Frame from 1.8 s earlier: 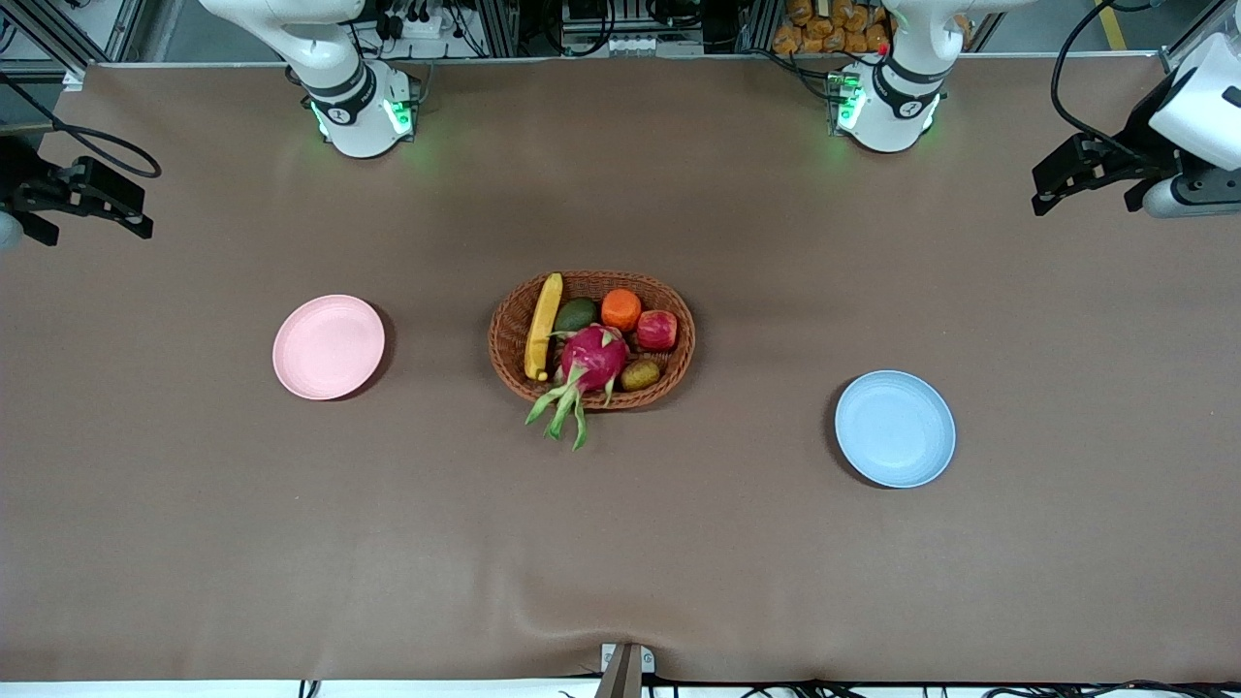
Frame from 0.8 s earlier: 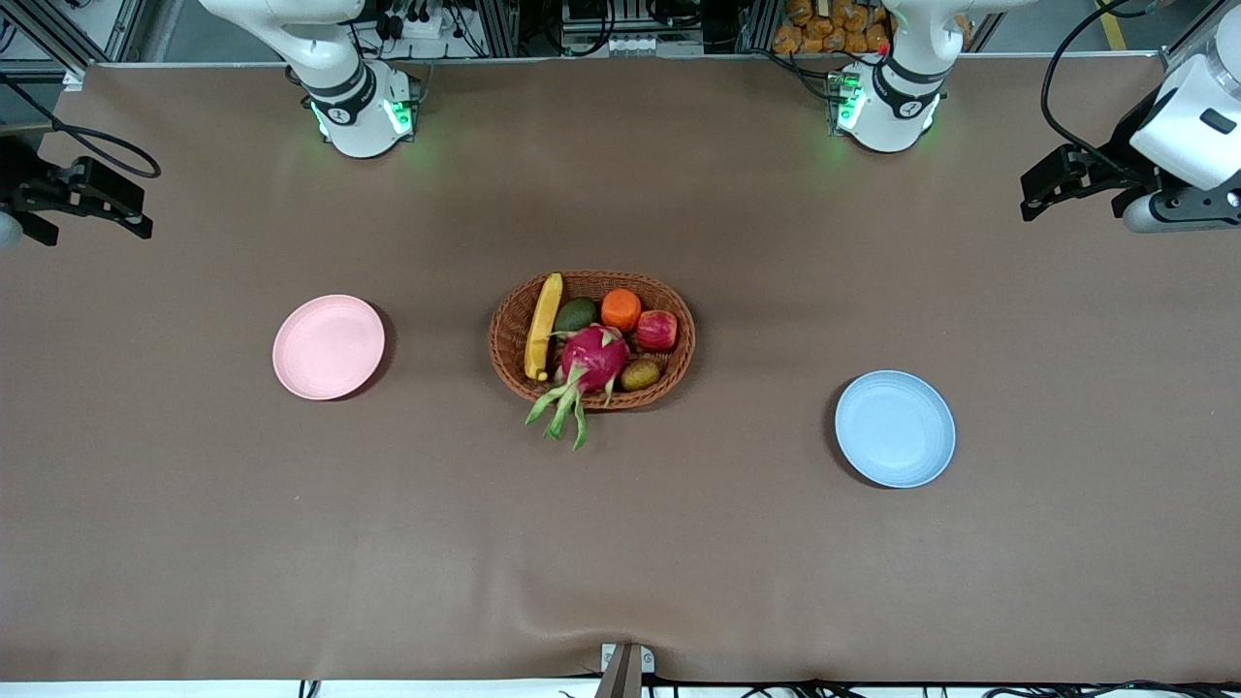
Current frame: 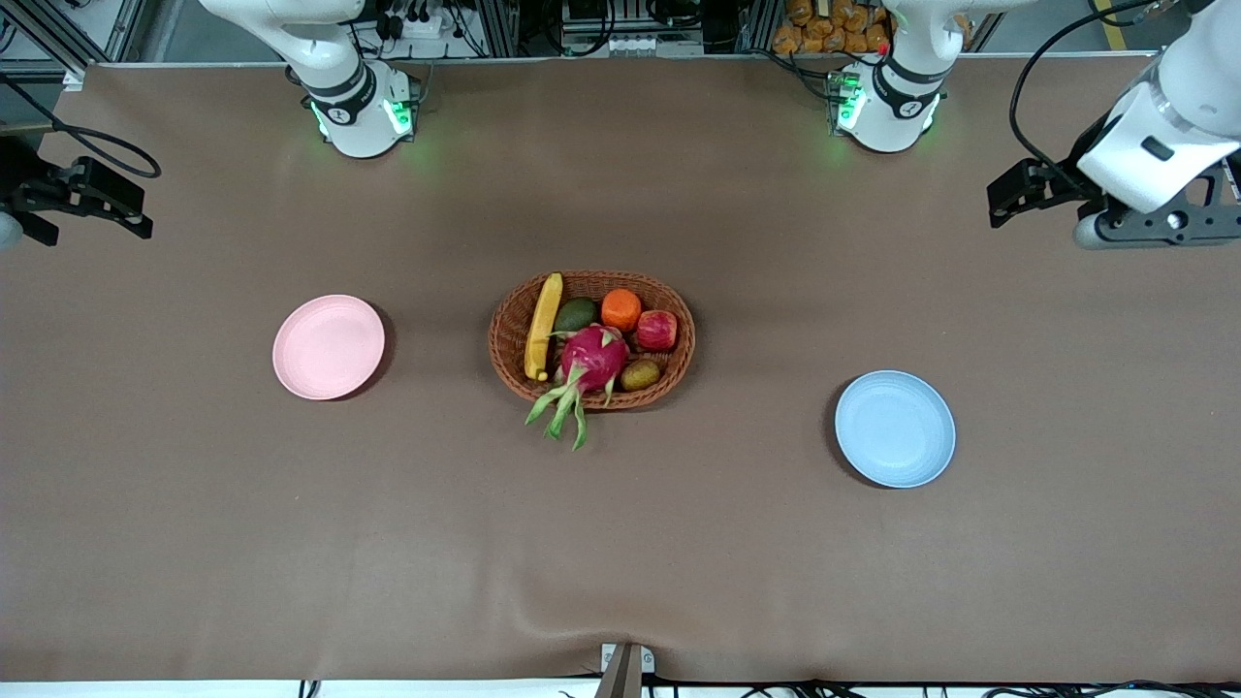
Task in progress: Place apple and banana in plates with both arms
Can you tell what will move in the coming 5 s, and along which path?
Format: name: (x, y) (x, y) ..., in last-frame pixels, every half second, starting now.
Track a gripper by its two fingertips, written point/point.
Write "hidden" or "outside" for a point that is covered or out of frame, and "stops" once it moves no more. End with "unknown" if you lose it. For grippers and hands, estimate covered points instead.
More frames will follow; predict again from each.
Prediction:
robot's left gripper: (995, 221)/(1076, 218) (906, 267)/(977, 257) (771, 308)/(834, 300) (689, 313)/(747, 307) (654, 324)/(709, 320) (633, 332)/(687, 332) (629, 329)/(678, 331) stops

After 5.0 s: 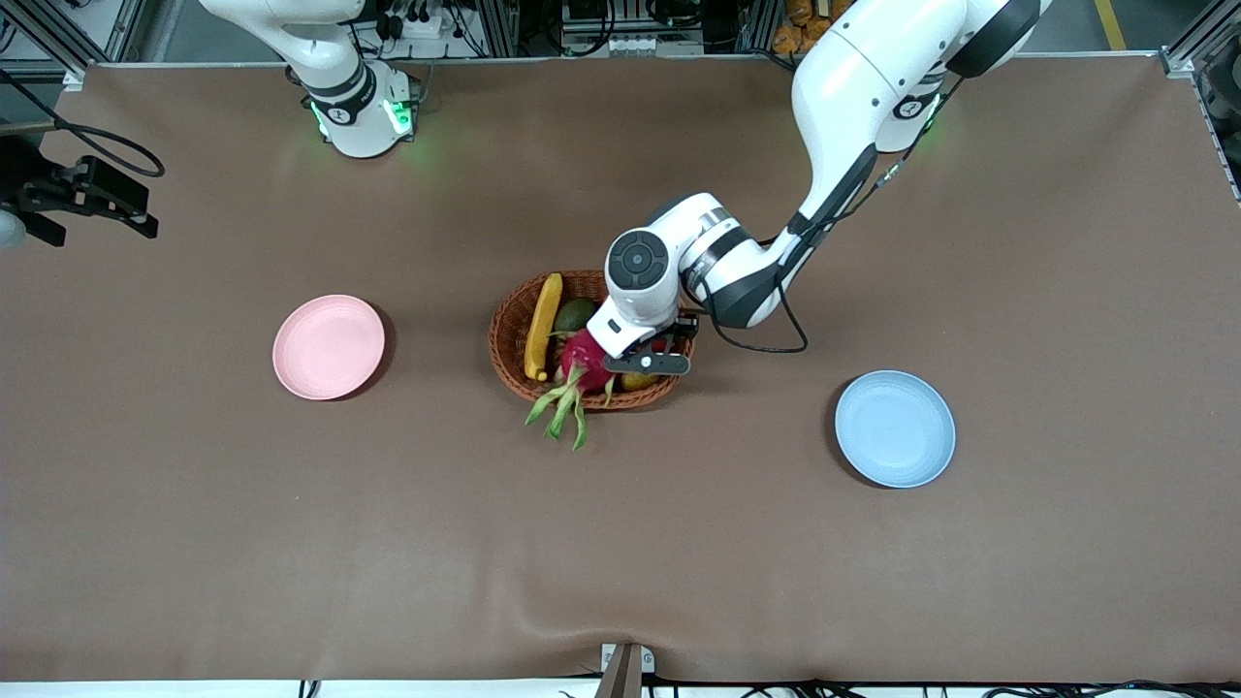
red apple: hidden hidden hidden (919, 357) (938, 381) (911, 403) (909, 403) (917, 398) stops
robot's left gripper: (637, 333)/(672, 334) (658, 330)/(698, 329) (766, 349)/(810, 344) (872, 365)/(918, 364) (931, 393)/(972, 393) (892, 413)/(928, 414) (882, 417)/(929, 418) (914, 420)/(971, 422) (974, 398)/(1046, 400) (1024, 344)/(1111, 342) (1027, 291)/(1114, 287)
robot's right gripper: (67, 238)/(153, 230) (67, 238)/(153, 230) (67, 238)/(153, 230) (71, 241)/(156, 233) (169, 293)/(241, 280) (292, 327)/(351, 317) (404, 324)/(460, 330) (465, 320)/(513, 331) (496, 311)/(538, 324) (513, 308)/(553, 322) (525, 313)/(557, 324)

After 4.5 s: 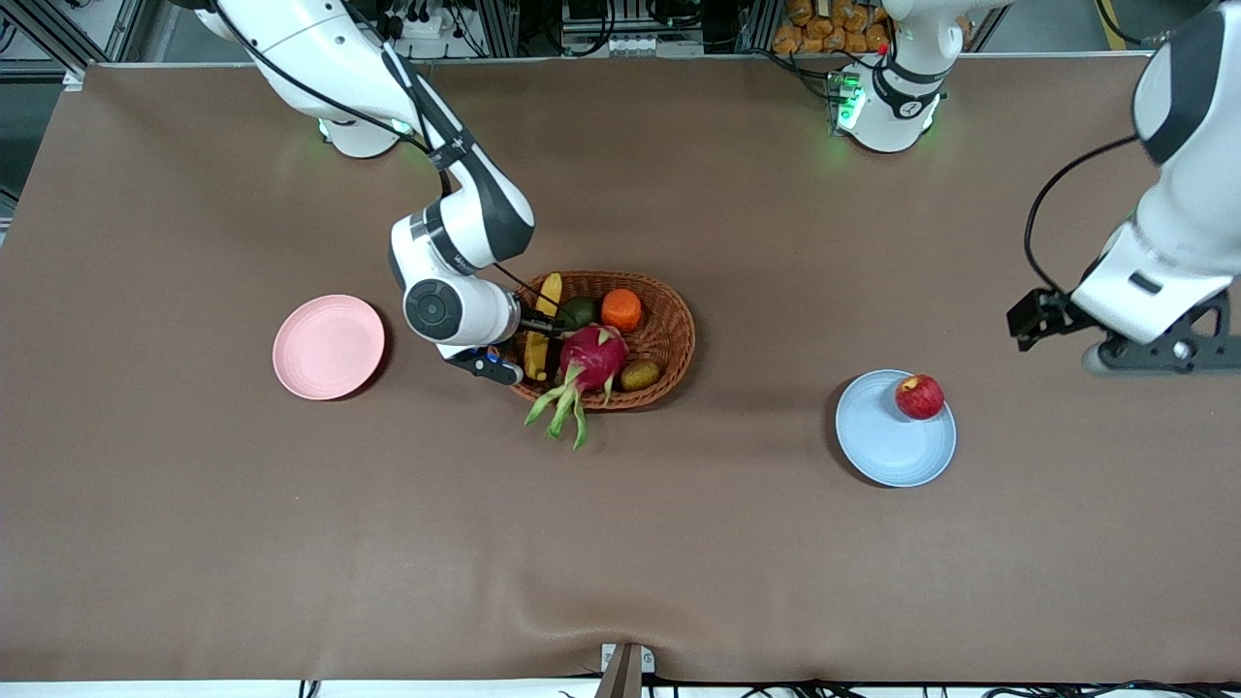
yellow banana: (543, 326) (543, 326) (543, 327) (543, 329) (536, 331) (511, 329) (469, 336) (374, 349) (305, 353) (306, 347) (325, 342)
robot's left gripper: (1024, 346)/(1110, 344) (1026, 293)/(1113, 289) (1032, 239)/(1116, 231) (1027, 238)/(1110, 229) stops
robot's right gripper: (512, 308)/(552, 322) (525, 313)/(557, 324) (536, 317)/(553, 322) (531, 317)/(557, 326) (537, 322)/(554, 328) (522, 308)/(528, 310) (480, 310)/(483, 312) (370, 331)/(374, 332) (305, 335)/(309, 336) (317, 326)/(322, 326) (308, 324)/(340, 326)

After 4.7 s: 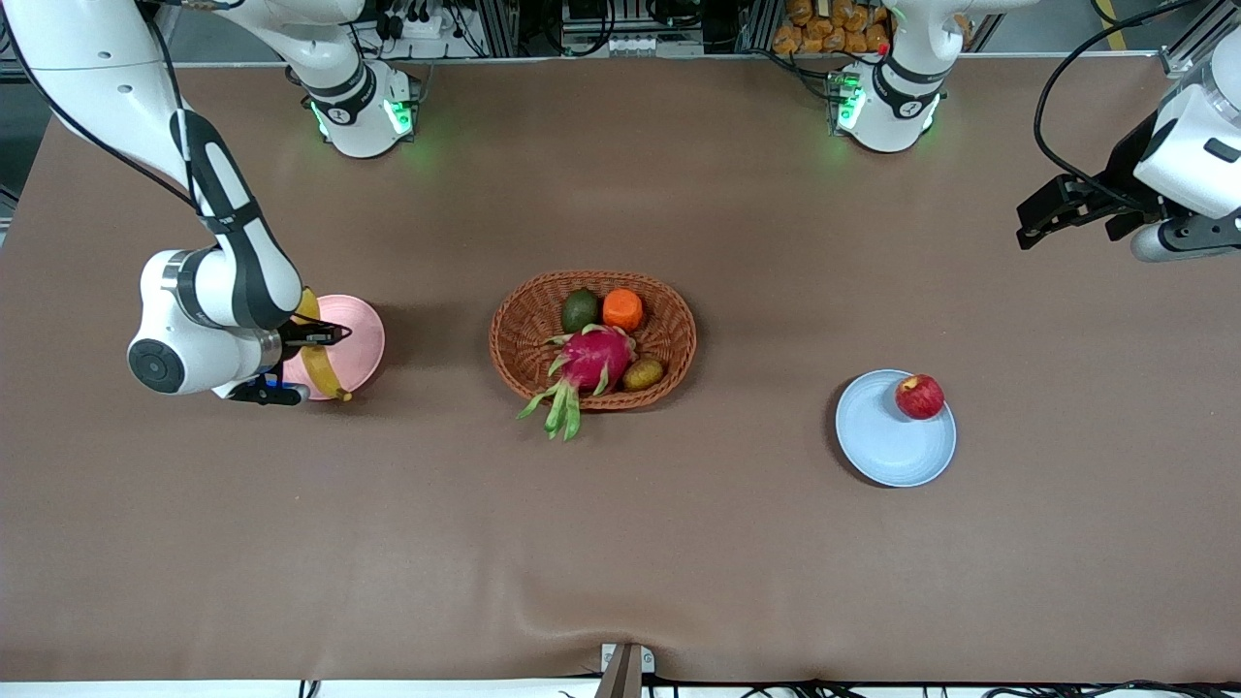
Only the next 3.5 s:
yellow banana: (318, 345) (330, 339) (341, 333) (351, 328) stops
robot's right gripper: (317, 326)/(329, 327) (293, 321)/(339, 324) (237, 346)/(294, 346) (165, 343)/(235, 338) (84, 229)/(169, 226) (109, 216)/(193, 215) stops

